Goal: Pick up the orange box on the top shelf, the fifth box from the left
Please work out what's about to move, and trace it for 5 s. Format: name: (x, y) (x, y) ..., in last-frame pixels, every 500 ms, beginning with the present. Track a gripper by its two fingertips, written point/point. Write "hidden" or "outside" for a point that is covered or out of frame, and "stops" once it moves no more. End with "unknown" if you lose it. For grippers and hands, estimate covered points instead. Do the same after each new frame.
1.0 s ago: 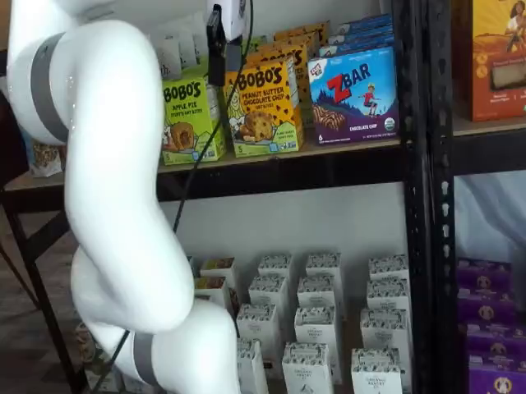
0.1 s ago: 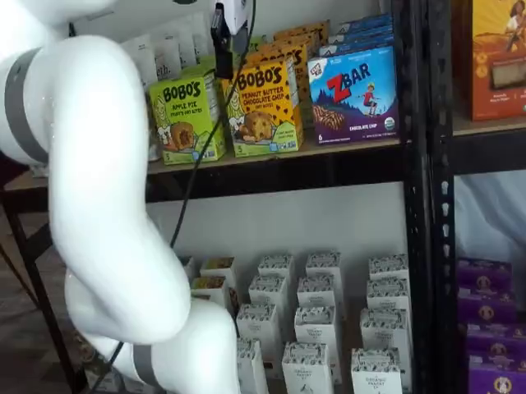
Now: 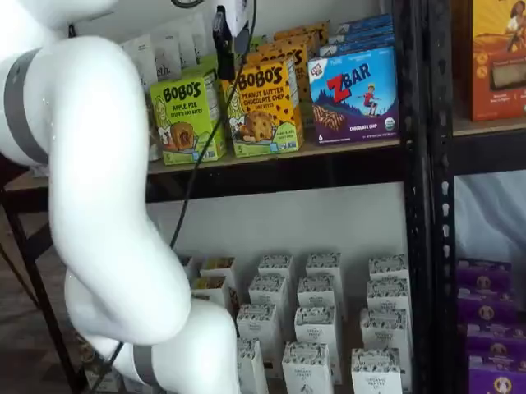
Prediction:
gripper: (228, 76)/(242, 52) (238, 75)/(250, 50) (257, 74)/(267, 49) (260, 80)/(270, 60) (261, 87)/(271, 69) (266, 91)/(276, 73) (267, 93)/(274, 78) (266, 92)/(272, 81) stops

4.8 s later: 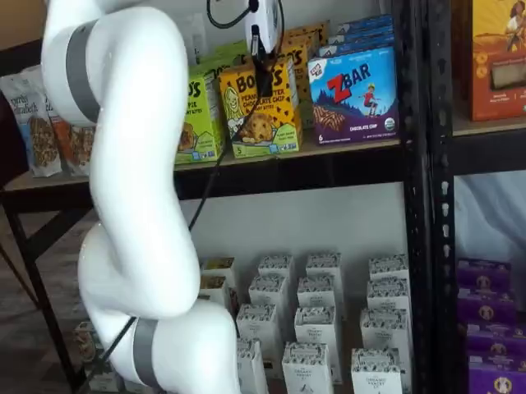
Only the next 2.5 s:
orange Bobo's peanut butter chocolate chip box: (261, 108) (262, 108) (260, 107) (253, 110) (247, 113) (243, 115)
gripper: (266, 91)/(272, 81) (268, 89)/(271, 84) (267, 89)/(269, 85) (261, 88)/(263, 84) (253, 91)/(255, 87) (250, 103)/(252, 98)

